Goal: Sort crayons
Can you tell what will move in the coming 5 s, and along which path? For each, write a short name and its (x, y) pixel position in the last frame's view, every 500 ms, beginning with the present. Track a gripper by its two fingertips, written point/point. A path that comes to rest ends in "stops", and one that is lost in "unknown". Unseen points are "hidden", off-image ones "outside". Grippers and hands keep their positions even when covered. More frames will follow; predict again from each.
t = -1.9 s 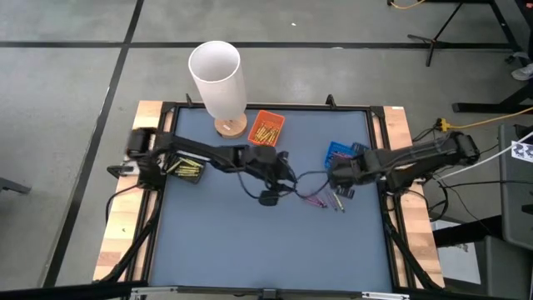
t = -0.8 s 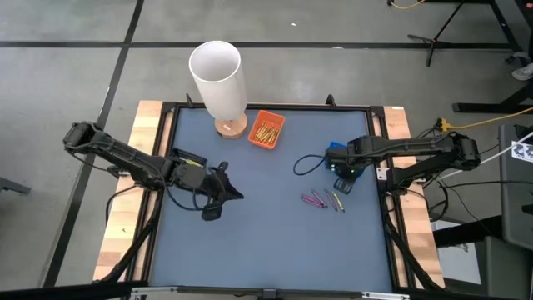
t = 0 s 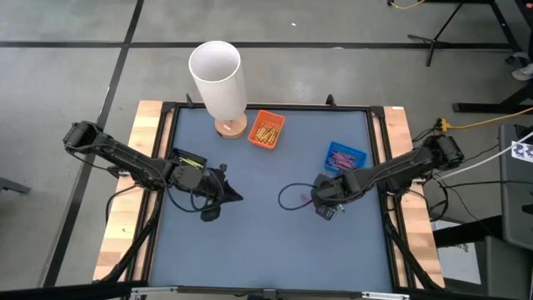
yellow crayon: (338, 202) (338, 202) (338, 202) (338, 202) (342, 199) (347, 194) stops
robot's right gripper: (326, 198)/(329, 194) (328, 199)/(330, 195) (327, 199)/(330, 194) (327, 198)/(330, 194) (328, 198)/(329, 196) (327, 199)/(328, 197) (327, 194)/(327, 194) (342, 166)/(342, 166) (334, 168)/(334, 168) (317, 183)/(319, 177) (324, 185)/(326, 178)

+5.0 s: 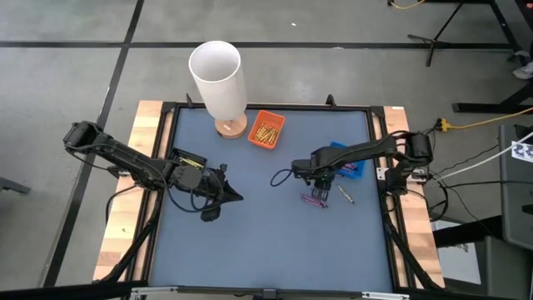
robot's right gripper: (324, 185)/(326, 178) (327, 173)/(328, 167) (330, 168)/(332, 161) (327, 173)/(329, 167) (329, 179)/(330, 173) (331, 182)/(332, 175) (330, 183)/(330, 180) (329, 182)/(329, 181) (330, 181)/(330, 180) (333, 166)/(333, 165) (345, 149)/(346, 148)

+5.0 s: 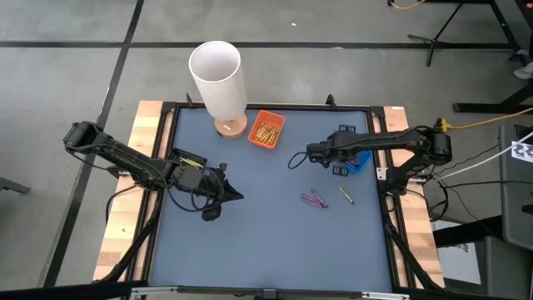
robot's right gripper: (345, 149)/(346, 148) (341, 152)/(341, 151) (339, 152)/(340, 152) (338, 159)/(338, 159) (336, 168)/(337, 167) (342, 162)/(344, 156) (343, 167)/(347, 161) (339, 196)/(342, 190) (347, 195)/(351, 189) (345, 197)/(348, 192) (346, 198)/(349, 194)

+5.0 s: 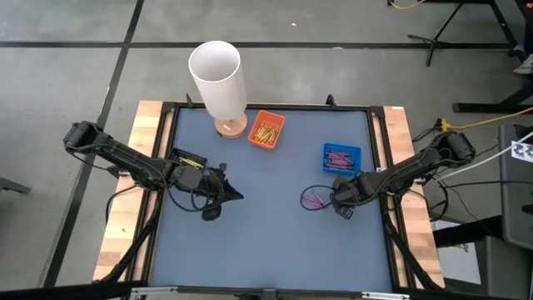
yellow crayon: hidden hidden hidden (297, 197) (291, 189) (287, 185) (286, 184) (285, 183) (283, 181) (283, 181) (272, 181)
robot's left gripper: (244, 197)/(244, 198) (244, 196)/(244, 196) (245, 191)/(245, 191) (253, 190)/(253, 195) (269, 182)/(269, 190) (281, 182)/(281, 191) (283, 178)/(283, 187) (283, 175)/(283, 184) (283, 178)/(283, 182) (283, 179)/(283, 180) (275, 181)/(275, 182)
robot's right gripper: (346, 198)/(349, 194) (345, 197)/(346, 197) (325, 203)/(325, 202) (297, 200)/(298, 199) (287, 191)/(288, 190) (284, 186)/(284, 185) (283, 185)/(283, 184) (280, 181)/(280, 180) (280, 181)/(280, 180) (280, 181)/(280, 180) (283, 193)/(284, 185)

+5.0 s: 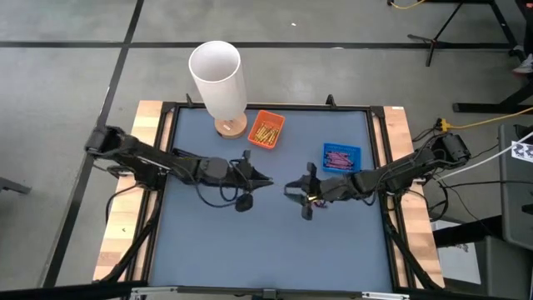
purple crayon: (312, 199) hidden hidden hidden hidden hidden (312, 199) hidden hidden (304, 219) (302, 223)
purple crayon: (312, 203) hidden hidden hidden hidden hidden (312, 204) (311, 209) (309, 215) (304, 231) (299, 247)
robot's left gripper: (275, 181)/(275, 182) (218, 169)/(219, 170) (195, 166)/(196, 167) stops
robot's right gripper: (283, 193)/(284, 185) (293, 200)/(294, 193) (293, 200)/(294, 193) (299, 200)/(300, 193) (309, 197)/(311, 190) (314, 197)/(316, 190) (314, 197)/(316, 192) (314, 195)/(314, 194) (311, 197)/(311, 197) (326, 173)/(326, 172) (336, 162)/(338, 157)

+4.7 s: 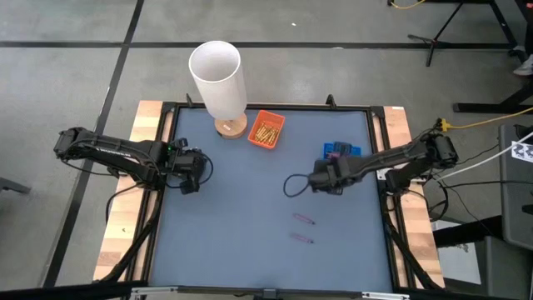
purple crayon: (304, 219) (301, 226) (298, 233) stops
purple crayon: (301, 238) (297, 253) (293, 267) (291, 274) (290, 276) (289, 277) (289, 278) (290, 279) (289, 279) (291, 276) (281, 262)
robot's right gripper: (335, 165)/(335, 164) (336, 164)/(338, 157) (309, 225)/(309, 217) (308, 278)/(305, 270) (296, 286)/(294, 278) (293, 288)/(291, 280) (295, 285)/(293, 276) (296, 279)/(294, 271) (296, 277)/(295, 271) (295, 274)/(295, 273) (287, 263)/(287, 261)

